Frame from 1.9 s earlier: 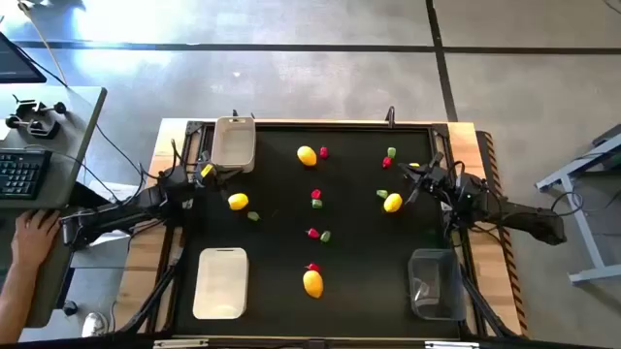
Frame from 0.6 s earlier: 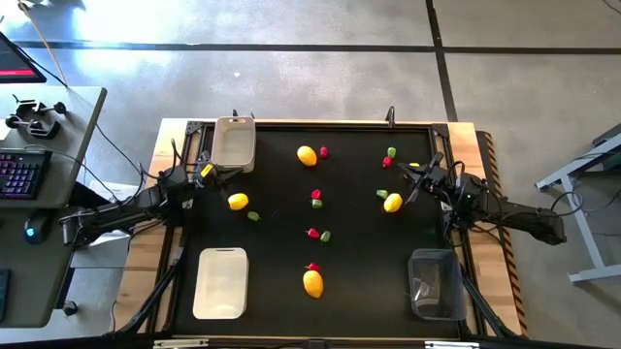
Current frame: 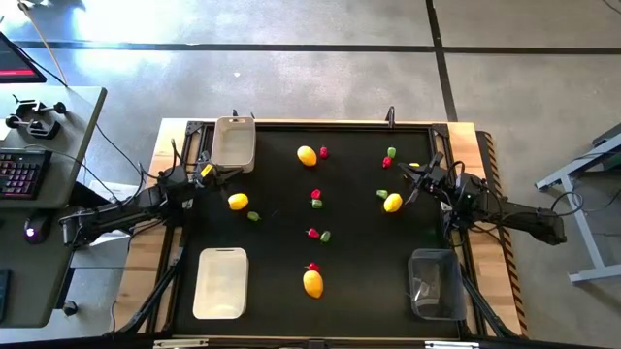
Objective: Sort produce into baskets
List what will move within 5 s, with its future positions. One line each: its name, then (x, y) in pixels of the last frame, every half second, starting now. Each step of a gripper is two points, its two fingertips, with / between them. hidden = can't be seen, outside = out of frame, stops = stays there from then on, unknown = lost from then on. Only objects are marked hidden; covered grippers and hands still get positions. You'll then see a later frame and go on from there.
left gripper: (243, 170)/(226, 200) (243, 170)/(226, 200) (242, 167)/(227, 202) (241, 164)/(229, 202) (240, 164)/(230, 202) (248, 176)/(225, 209) (261, 181)/(231, 211) (268, 184)/(239, 213) (281, 187)/(253, 214) (301, 195)/(273, 217) (313, 199)/(290, 218)

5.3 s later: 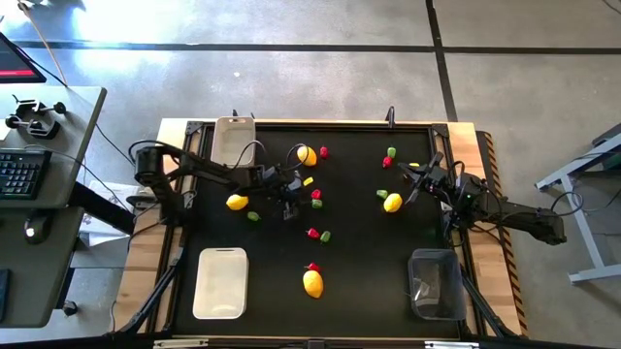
small green pepper: (317, 204) (317, 204) (317, 204) (312, 195) (292, 175) (263, 149) (247, 133) (247, 131) (249, 131) (249, 132) hidden
left gripper: (316, 198)/(296, 217) (320, 199)/(304, 215) (318, 200)/(310, 209) (312, 192)/(307, 198) (292, 172)/(289, 179) (261, 146)/(263, 154) (244, 130)/(248, 137) (245, 128)/(250, 134) (246, 128)/(252, 135) (245, 128)/(254, 138) (251, 136)/(262, 152)

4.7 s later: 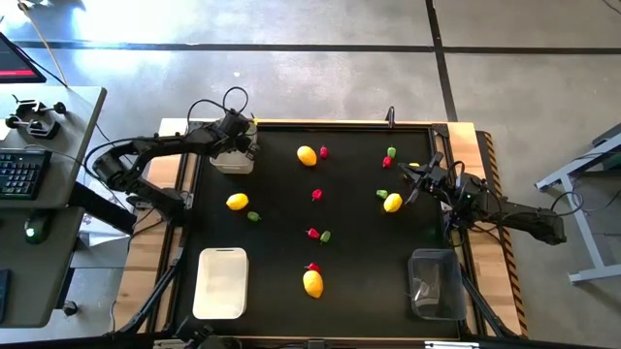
left gripper: (244, 127)/(256, 141) (257, 143)/(267, 163) (271, 162)/(269, 188) (279, 179)/(263, 209) (278, 184)/(261, 215) stops
right gripper: (397, 165)/(406, 205) (397, 165)/(406, 205) (397, 165)/(406, 205) (397, 165)/(406, 205) (398, 164)/(406, 203) (402, 160)/(402, 187) (409, 158)/(396, 176) (416, 155)/(391, 183) (416, 150)/(384, 180) (416, 147)/(385, 176) (417, 146)/(389, 176)

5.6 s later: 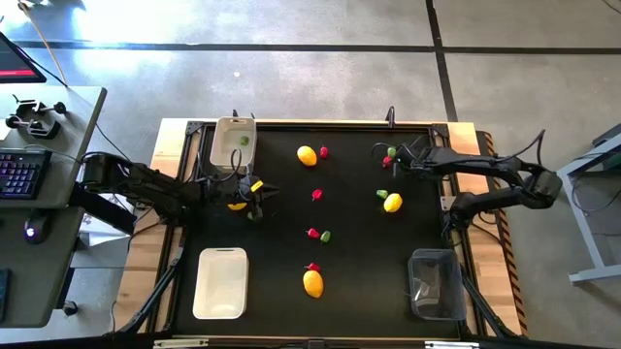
yellow lemon: hidden hidden hidden hidden hidden hidden hidden hidden (341, 208) (368, 237) (364, 244)
right gripper: (419, 145)/(394, 175) (421, 149)/(396, 176) (423, 153)/(399, 177) (423, 157)/(401, 177) (421, 160)/(404, 176) (420, 162)/(405, 175) (412, 164)/(399, 176) (381, 178)/(375, 193) (342, 200)/(342, 216) (366, 229)/(371, 245) (362, 235)/(366, 253)

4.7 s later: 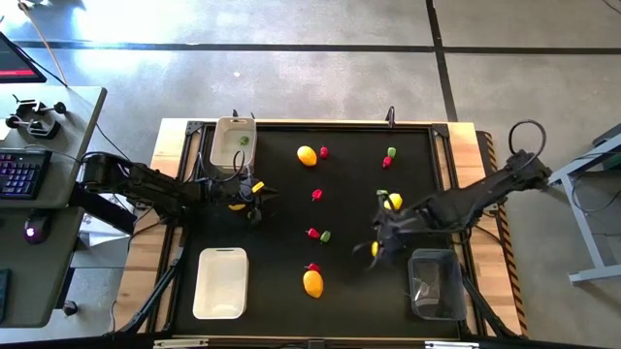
yellow lemon: (379, 248) (354, 240) (321, 214) (318, 215) (315, 215) (314, 216) (293, 226) (256, 242) hidden hidden hidden
left gripper: (278, 191)/(258, 221) (279, 200)/(271, 207) (287, 211)/(284, 217) (297, 209)/(294, 222) (307, 206)/(305, 226) (311, 206)/(309, 227) (292, 217)/(288, 236) (259, 233)/(253, 252) (243, 245)/(233, 262) (236, 254)/(224, 270) (230, 264)/(214, 277)
right gripper: (376, 240)/(382, 257) (353, 232)/(355, 250) (324, 205)/(324, 222) (322, 205)/(322, 222) (319, 205)/(320, 223) (316, 203)/(318, 226) (321, 195)/(321, 221) (333, 185)/(329, 209) (338, 181)/(332, 205) stops

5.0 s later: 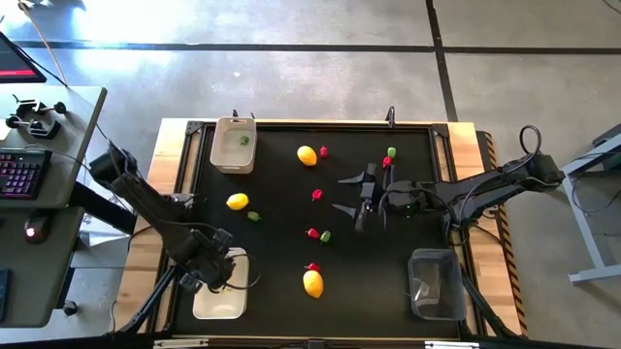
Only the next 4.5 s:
left gripper: (230, 264)/(214, 277) (233, 261)/(213, 278) (233, 261)/(211, 278) (244, 244)/(222, 272) (259, 219)/(240, 248) (274, 193)/(257, 224) (280, 184)/(266, 205) (284, 178)/(272, 188) (286, 183)/(274, 190) (287, 190)/(276, 196)
right gripper: (338, 181)/(332, 205) (338, 181)/(332, 205) (338, 181)/(332, 205) (340, 185)/(336, 200) (342, 185)/(340, 194) (345, 185)/(345, 189) (344, 183)/(345, 186) (343, 181)/(344, 184) (348, 181)/(348, 185) (358, 179)/(357, 183)

